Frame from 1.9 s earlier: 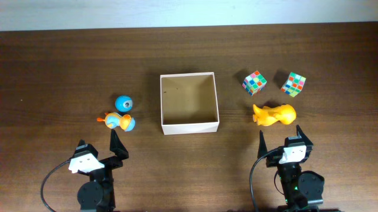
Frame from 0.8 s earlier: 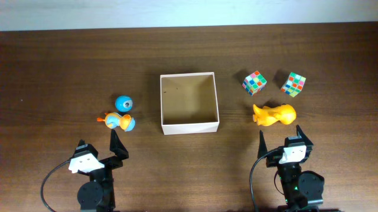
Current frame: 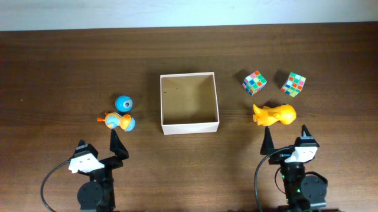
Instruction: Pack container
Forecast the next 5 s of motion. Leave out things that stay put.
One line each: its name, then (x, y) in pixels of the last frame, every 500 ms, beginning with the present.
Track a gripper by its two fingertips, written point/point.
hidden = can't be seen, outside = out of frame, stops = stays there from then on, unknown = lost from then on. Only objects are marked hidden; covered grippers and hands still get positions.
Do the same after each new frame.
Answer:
robot's right gripper: (268, 127)/(300, 126) (271, 111)/(306, 111) (242, 98)/(268, 100) (291, 78)/(316, 95) (292, 76)/(316, 92) (292, 67)/(319, 79) (288, 71)/(314, 82) (282, 72)/(306, 83) (279, 79)/(301, 89) (281, 79)/(299, 87) (284, 82)/(297, 88)

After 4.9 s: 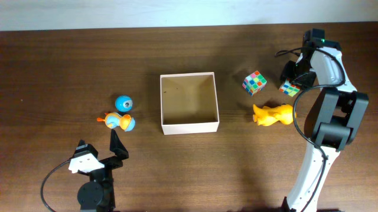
multicoloured puzzle cube: (291, 85) (291, 85) (293, 83) (297, 68) (279, 53) (224, 59) (193, 71) (187, 79) (180, 88) (175, 93) (172, 96)
robot's right gripper: (283, 81)/(297, 88) (284, 82)/(297, 88) (285, 83)/(297, 88) (292, 64)/(305, 70) (272, 47)/(283, 53) (208, 57)/(217, 59) (170, 87)/(183, 82) (173, 84)/(188, 81) (171, 88)/(185, 87) (166, 94)/(180, 94) (163, 92)/(179, 92)

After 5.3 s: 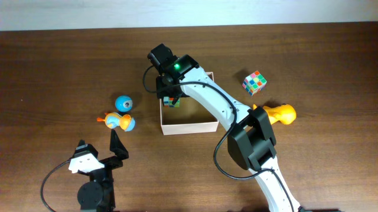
robot's right gripper: (163, 92)/(180, 92) (176, 92)/(191, 91) (184, 87)/(199, 86) (186, 91)/(199, 90) (179, 93)/(192, 92) (177, 94)/(190, 92) (186, 93)/(199, 91) (193, 90)/(206, 89) (194, 95)/(207, 95) (194, 102)/(207, 102) (197, 107)/(210, 107)

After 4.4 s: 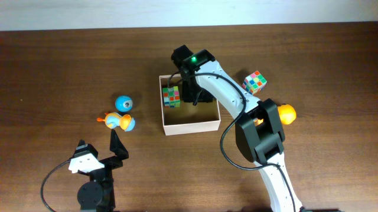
robot's right gripper: (193, 100)/(206, 100) (197, 106)/(210, 106) (192, 104)/(205, 104) (194, 82)/(209, 82) (244, 53)/(260, 57) (248, 62)/(262, 68) (247, 78)/(261, 87) (246, 79)/(260, 87) (247, 84)/(261, 91) (248, 84)/(260, 90) (249, 77)/(262, 80)

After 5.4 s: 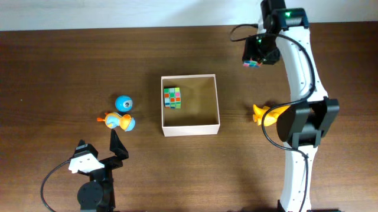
multicoloured puzzle cube: (253, 57) (217, 64) (209, 75) (202, 86) (194, 97) (192, 94) stops
robot's right gripper: (244, 60)/(258, 62) (208, 70)/(219, 70) (181, 93)/(193, 89) (186, 99)/(199, 94) (186, 102)/(199, 99) (185, 96)/(197, 94) (183, 96)/(200, 93) (185, 98)/(202, 95) (194, 93)/(205, 91) (204, 88)/(207, 87) (204, 86)/(206, 86)

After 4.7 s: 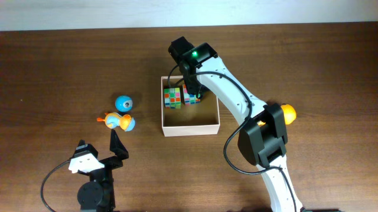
robot's right gripper: (204, 87)/(207, 86) (203, 86)/(205, 85) (203, 90)/(205, 89) (202, 92)/(204, 91) (200, 93)/(202, 93) (199, 93)/(201, 93) (201, 94)/(203, 93) (202, 92)/(206, 91) (184, 103)/(189, 101) (177, 113)/(180, 112) (172, 108)/(175, 107)

